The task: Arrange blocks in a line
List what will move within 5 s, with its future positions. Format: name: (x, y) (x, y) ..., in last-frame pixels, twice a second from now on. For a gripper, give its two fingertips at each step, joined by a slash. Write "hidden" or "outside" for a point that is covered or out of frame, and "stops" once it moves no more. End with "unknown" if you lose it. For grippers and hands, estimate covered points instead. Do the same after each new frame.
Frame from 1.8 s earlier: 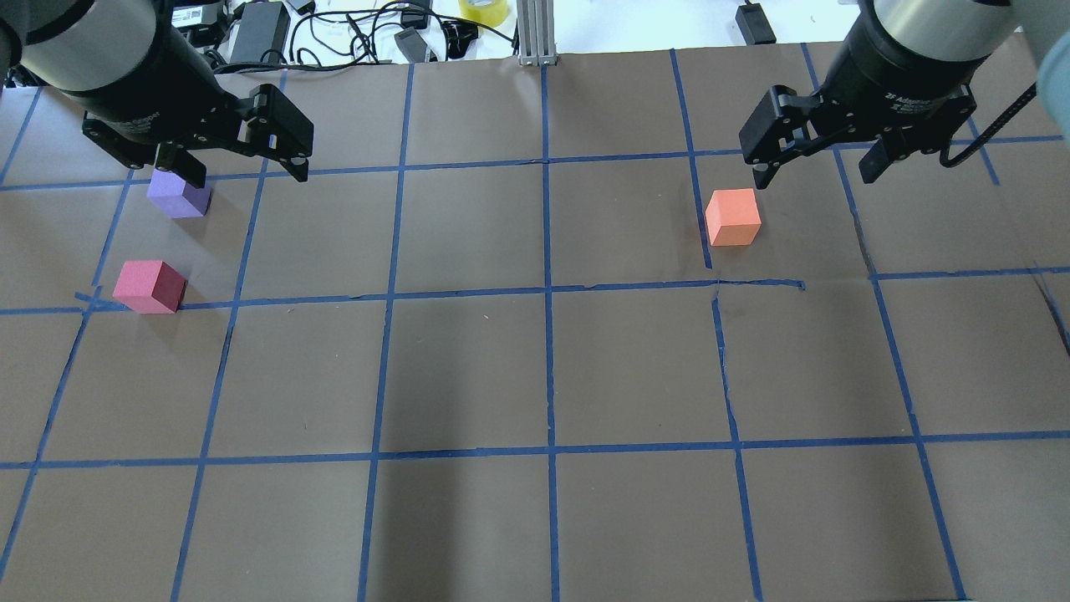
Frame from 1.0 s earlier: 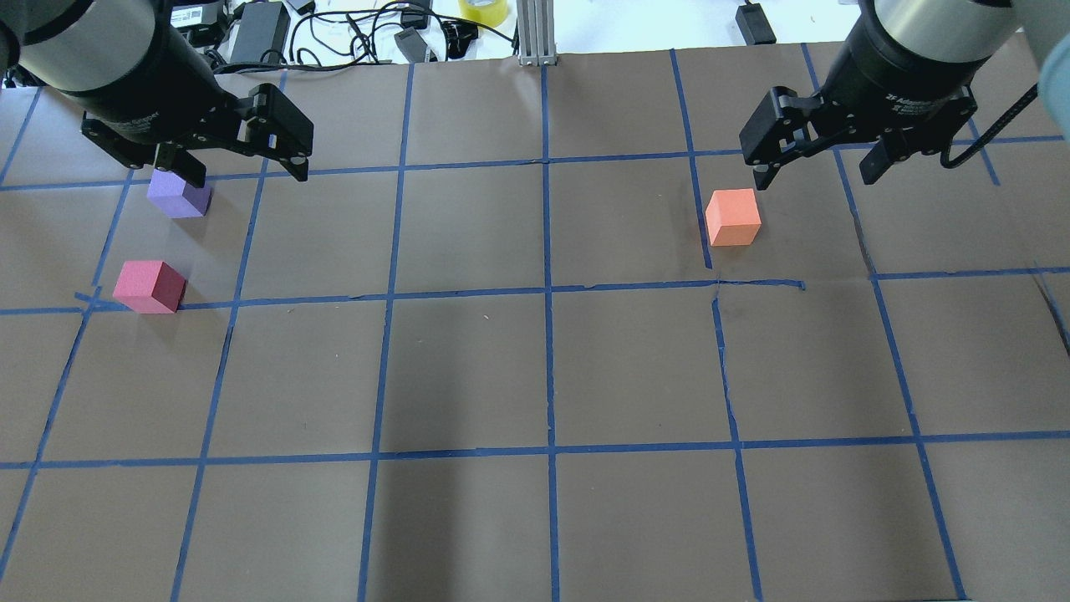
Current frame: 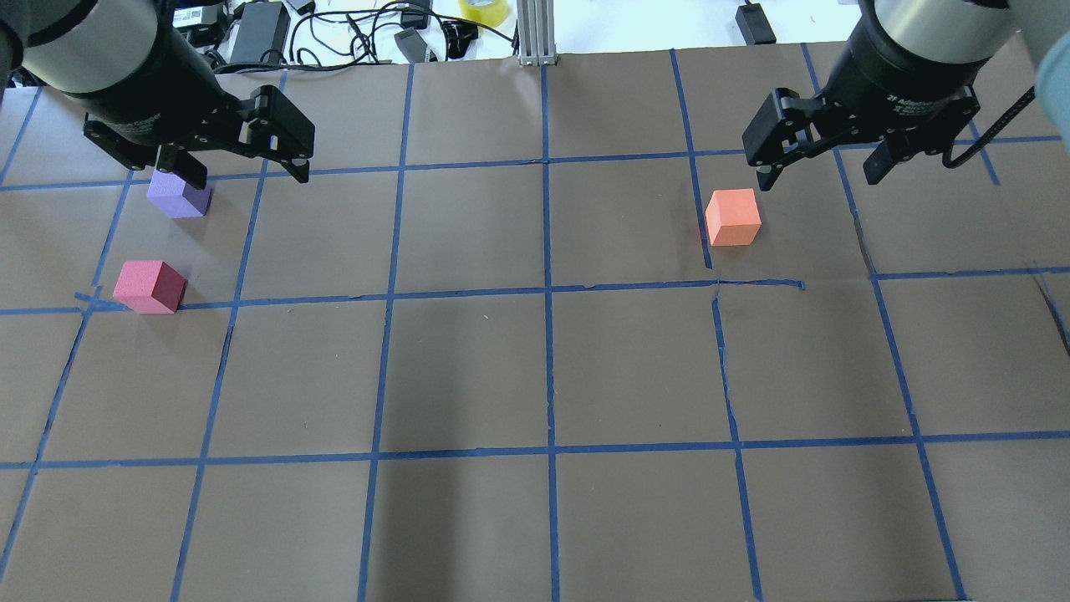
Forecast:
robot's right gripper: (766, 181)/(865, 175) (767, 181)/(865, 176) (769, 184)/(867, 179) (764, 202)/(855, 197) (767, 179)/(852, 171) (737, 167)/(807, 157) (722, 183)/(782, 178) (719, 195)/(777, 193) (716, 203)/(774, 202) (715, 209)/(770, 208) (715, 208)/(750, 208)

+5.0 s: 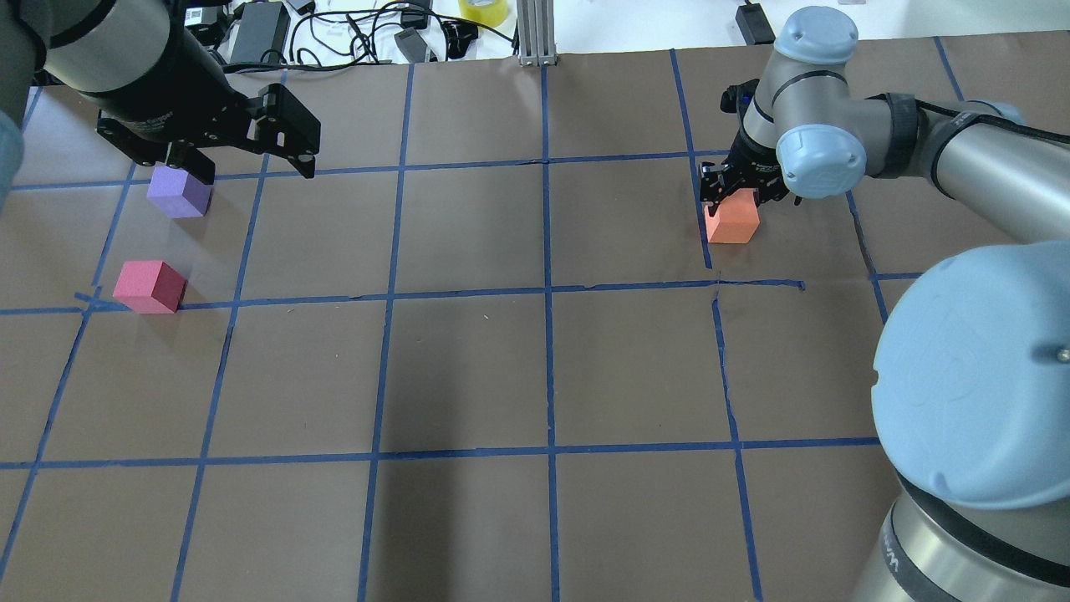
orange block: (731, 216) (693, 208) (620, 208) (558, 211) (542, 218) (526, 226) stops
robot's left gripper: (218, 176)/(308, 169) (219, 176)/(308, 169) (222, 182)/(311, 174) (213, 179)/(304, 172) (204, 173)/(296, 166) (193, 167)/(286, 159) (189, 170)/(282, 162) (173, 173)/(268, 165) (208, 177)/(296, 169) (342, 158)/(412, 149) (436, 169)/(497, 163)
robot's right gripper: (716, 208)/(750, 208) (683, 200)/(717, 200) (594, 193)/(629, 191) (538, 205)/(573, 202) (514, 220)/(548, 218) (508, 222)/(546, 221) (501, 208)/(558, 206) (567, 171)/(635, 162) (685, 180)/(765, 167) (707, 190)/(791, 177) (714, 184)/(798, 175)

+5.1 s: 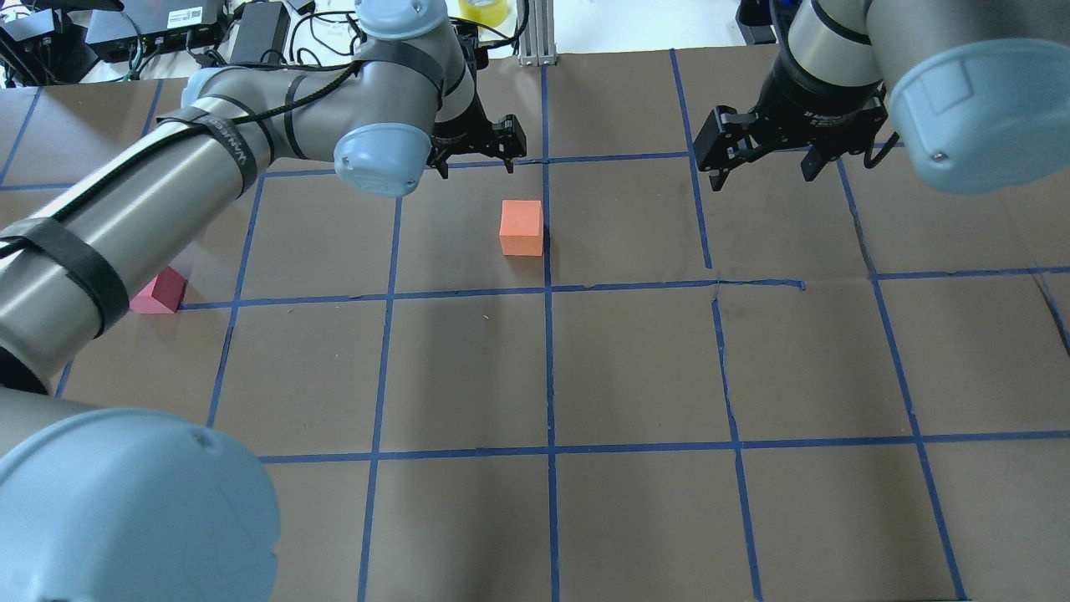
orange block: (522, 227) (522, 227) (517, 225) (449, 194) (380, 162) (277, 161) (171, 182) (162, 200) (154, 217) (151, 231) (156, 238)
robot's left gripper: (450, 172)/(510, 166) (483, 195)/(539, 186) (501, 216)/(556, 209) (512, 211)/(542, 206) (415, 158)/(447, 152) (248, 142)/(278, 133) (160, 178)/(190, 172) (153, 196)/(182, 193) (138, 215)/(167, 210) (147, 228)/(176, 223) (155, 236)/(183, 232)

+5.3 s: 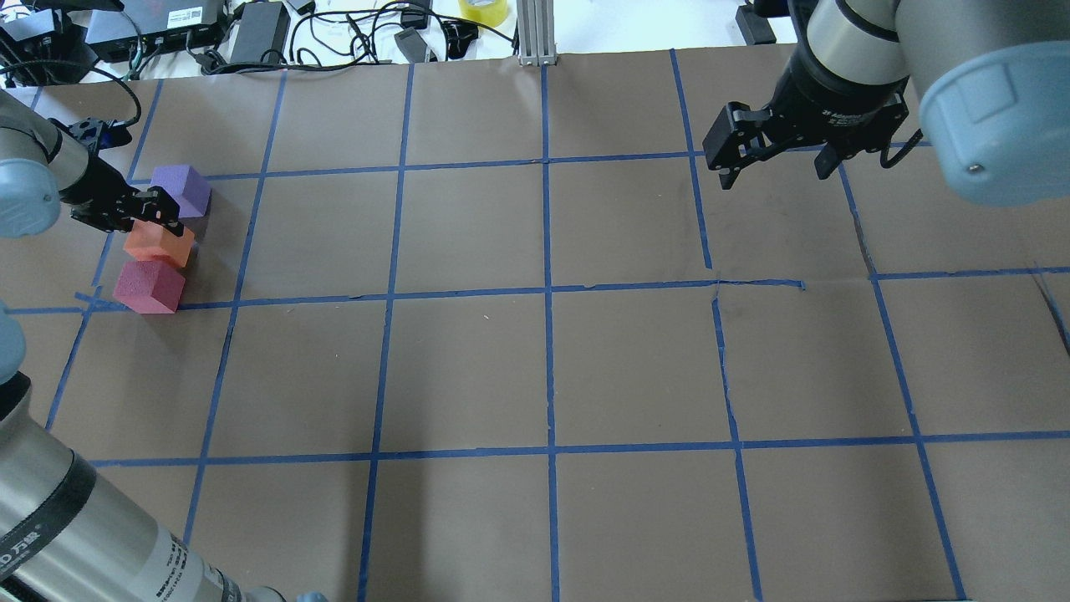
robot's left gripper: (155, 236)/(183, 232) (153, 238)/(180, 234) (147, 246)/(174, 243) (148, 245)/(176, 241) (152, 243)/(180, 240) (156, 244)/(183, 241) (150, 247)/(189, 242) (143, 218)/(195, 215) (140, 137)/(205, 142) (147, 132)/(231, 138) (190, 142)/(283, 143)
robot's right gripper: (728, 179)/(817, 171) (728, 179)/(817, 171) (729, 180)/(817, 171) (728, 180)/(817, 171) (729, 179)/(817, 171) (729, 179)/(817, 171) (729, 180)/(818, 171) (738, 188)/(828, 179) (743, 195)/(834, 187) stops

